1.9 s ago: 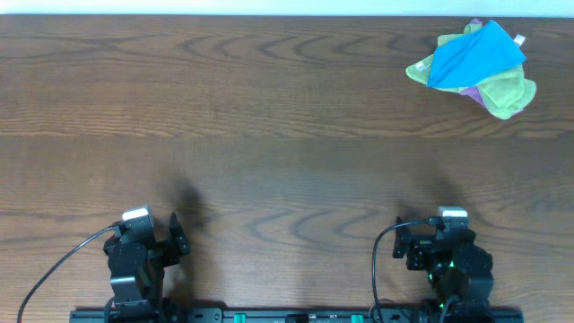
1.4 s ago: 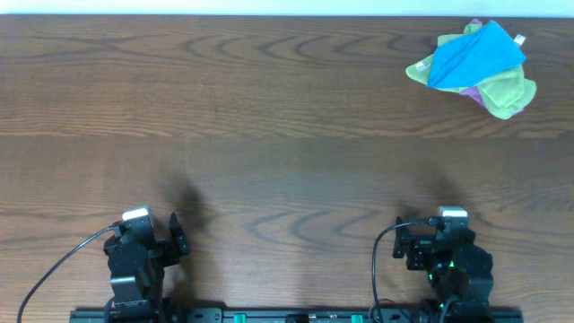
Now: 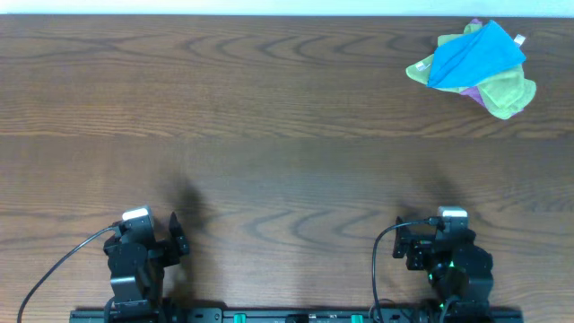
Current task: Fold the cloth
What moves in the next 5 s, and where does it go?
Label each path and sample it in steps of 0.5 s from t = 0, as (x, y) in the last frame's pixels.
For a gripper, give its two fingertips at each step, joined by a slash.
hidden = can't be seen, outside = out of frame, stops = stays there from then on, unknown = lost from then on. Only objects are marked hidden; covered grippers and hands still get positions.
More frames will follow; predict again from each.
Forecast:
blue cloth: (474, 57) (474, 57) (474, 57) (474, 57) (474, 57) (474, 57) (472, 60) (470, 59) (465, 59) (423, 77) (319, 139)
robot's right gripper: (398, 219)/(443, 220) (409, 206)/(456, 211) (443, 127)/(494, 138) (462, 68)/(508, 82) (460, 45)/(501, 56) (459, 48)/(496, 62) (460, 56)/(487, 67) (475, 60)/(475, 60) (491, 39)/(491, 39) (424, 61)/(424, 61) (316, 119)/(316, 119)

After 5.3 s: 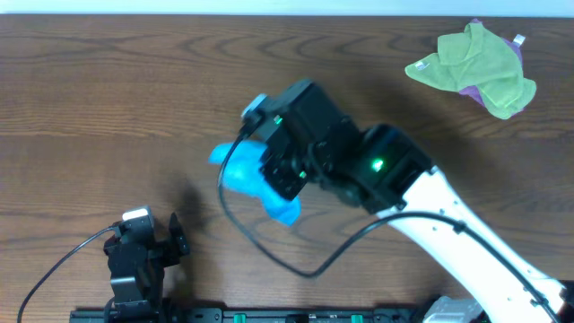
blue cloth: (257, 177) (269, 178) (307, 156) (307, 156) (307, 156) (307, 156) (307, 155) (311, 158) (332, 175) (346, 184) (346, 183)
robot's right gripper: (261, 165)/(261, 165) (342, 127)/(383, 115) (326, 114)/(364, 101) (306, 122)/(332, 108) (310, 124)/(331, 114) (327, 126)/(336, 122) (336, 135)/(336, 135) (353, 152)/(353, 152) (378, 185)/(378, 185) (331, 218)/(340, 206) (348, 178)/(366, 168)

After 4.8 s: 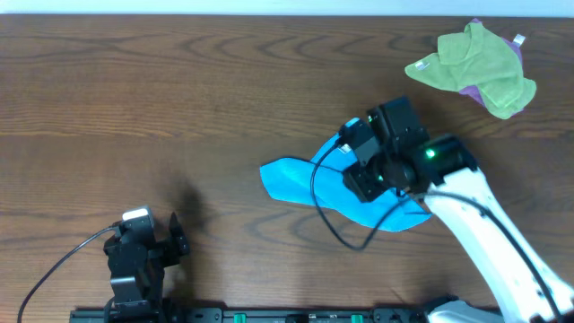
blue cloth: (347, 182) (345, 185) (345, 185) (345, 185) (345, 187) (344, 188) (343, 188) (334, 197) (336, 216) (339, 221) (339, 221)
robot's right gripper: (345, 184)/(364, 170) (343, 181)/(359, 172) (347, 172)/(364, 164) (354, 171)/(368, 164) (349, 179)/(359, 175) (354, 178)/(354, 178) (347, 161)/(347, 161) (354, 212)/(354, 212) (351, 255)/(365, 249) (334, 197)/(366, 184) (332, 174)/(359, 165)

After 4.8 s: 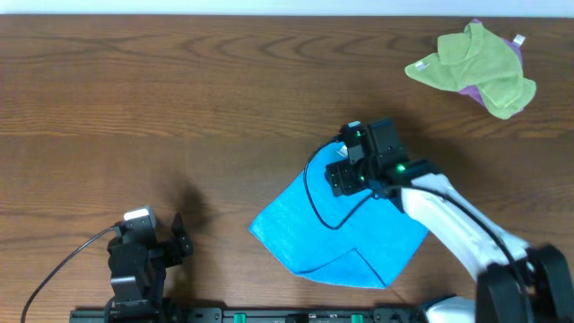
blue cloth: (339, 221) (339, 221) (339, 221) (339, 221) (338, 219) (325, 194) (309, 162) stops
robot's left gripper: (135, 226)/(178, 216) (135, 226)/(178, 216) (135, 226)/(178, 216) (135, 226)/(178, 216) (135, 226)/(178, 216) (135, 226)/(178, 216) (135, 226)/(178, 216) (135, 226)/(178, 216) (135, 226)/(178, 216) (144, 227)/(183, 214) (152, 226)/(190, 214)
robot's right gripper: (326, 176)/(356, 166) (335, 168)/(362, 160) (332, 161)/(357, 154) (334, 154)/(348, 151) (333, 152)/(344, 150) (321, 120)/(321, 120) (271, 94)/(274, 93) (268, 111)/(295, 101) (309, 117)/(345, 103) (340, 170)/(376, 156) (334, 187)/(365, 177)

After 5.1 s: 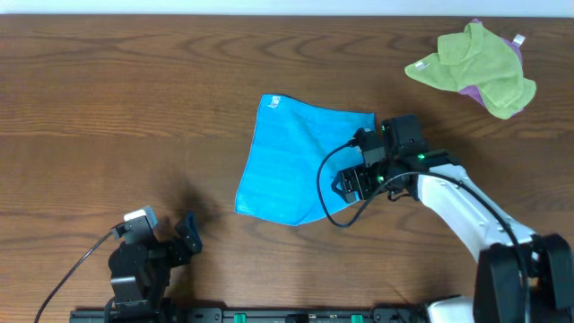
robot's left gripper: (152, 226)/(190, 214) (152, 226)/(190, 214) (152, 226)/(190, 214) (152, 226)/(190, 214) (163, 236)/(200, 226) (176, 220)/(212, 206) (196, 212)/(227, 192) (204, 212)/(241, 201) (220, 198)/(254, 186) (233, 200)/(262, 183) (244, 197)/(261, 186)
robot's right gripper: (333, 188)/(363, 177) (332, 193)/(354, 186) (337, 207)/(349, 204) (347, 223)/(362, 219) (352, 212)/(370, 205) (358, 224)/(391, 216) (361, 234)/(395, 232) (360, 229)/(398, 228) (358, 228)/(393, 232) stops

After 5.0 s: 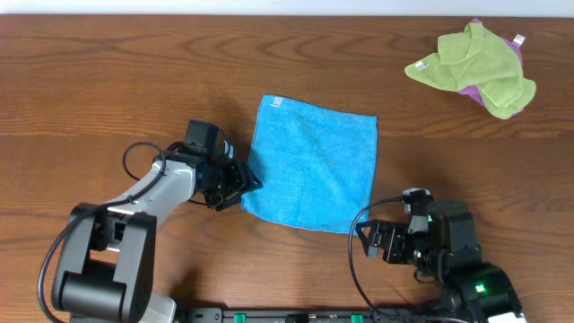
blue cloth: (310, 166) (311, 167) (311, 168) (311, 169) (310, 172) (307, 180) (305, 173) (304, 161) (302, 153) stops
robot's left gripper: (244, 197)/(261, 186) (256, 197)/(257, 197) (256, 203)/(257, 202) (256, 206)/(256, 206) (256, 208)/(257, 208) (251, 217)/(252, 217) (247, 212)/(248, 212) (250, 163)/(251, 163) (253, 139)/(253, 139) (253, 133)/(253, 133) (249, 131)/(257, 125)
robot's right gripper: (358, 227)/(393, 230) (358, 226)/(393, 230) (351, 219)/(378, 227) (349, 215)/(370, 224) (359, 219)/(359, 219) (362, 228)/(362, 228) (363, 219)/(363, 219) (362, 182)/(362, 182) (359, 146)/(359, 146) (360, 138)/(360, 138) (357, 139)/(364, 139)

